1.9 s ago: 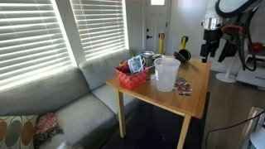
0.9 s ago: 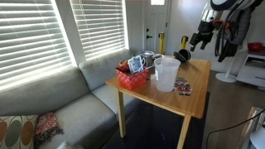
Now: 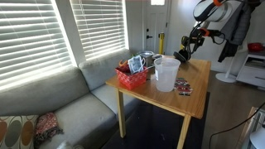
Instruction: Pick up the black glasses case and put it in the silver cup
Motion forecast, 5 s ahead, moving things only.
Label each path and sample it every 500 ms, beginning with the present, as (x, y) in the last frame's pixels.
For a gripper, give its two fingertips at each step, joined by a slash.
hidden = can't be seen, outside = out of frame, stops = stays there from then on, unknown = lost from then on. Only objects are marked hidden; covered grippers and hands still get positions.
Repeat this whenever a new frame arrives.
black glasses case: (182, 56) (182, 56) (180, 54) (178, 50) (173, 41) (166, 36) (160, 34) (152, 34) (145, 33) (142, 34) (142, 35)
gripper: (195, 51)/(185, 51) (190, 54)/(183, 54) (187, 54)/(185, 54) (185, 49)/(184, 49) (180, 40)/(178, 40) (169, 32)/(168, 32) (169, 32)/(168, 32) (158, 31)/(157, 32) (152, 30)/(151, 31) (149, 30)/(148, 31) (149, 31)/(148, 32)

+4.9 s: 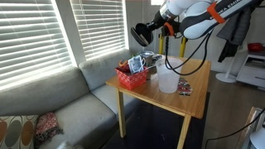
black glasses case: (142, 35) (142, 34) (141, 32) (141, 28) (142, 25) (144, 22) (146, 21) (146, 26) (145, 34) (144, 40) (143, 43)
gripper: (149, 31)/(148, 32) (149, 31)/(148, 32) (148, 29)/(147, 29) (149, 23)/(148, 24) (149, 22)/(148, 22) (153, 17)/(151, 17) (155, 17)/(153, 17) (154, 21)/(153, 21) (152, 30)/(151, 31) (152, 36)/(150, 37) (149, 40)/(148, 40)

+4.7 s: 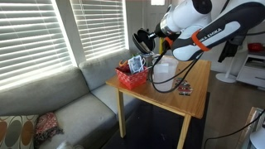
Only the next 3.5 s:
black glasses case: (144, 41) (143, 43) (142, 45) stops
translucent plastic container: (164, 74) (166, 73) (167, 73) (167, 73) (169, 73) (170, 73) stops
gripper: (151, 38)/(149, 38) (149, 41)/(147, 41) (148, 43)/(147, 43) (150, 41)/(144, 44) (153, 37)/(142, 43) (158, 33)/(147, 39) (166, 33)/(155, 39) (171, 34)/(162, 40)

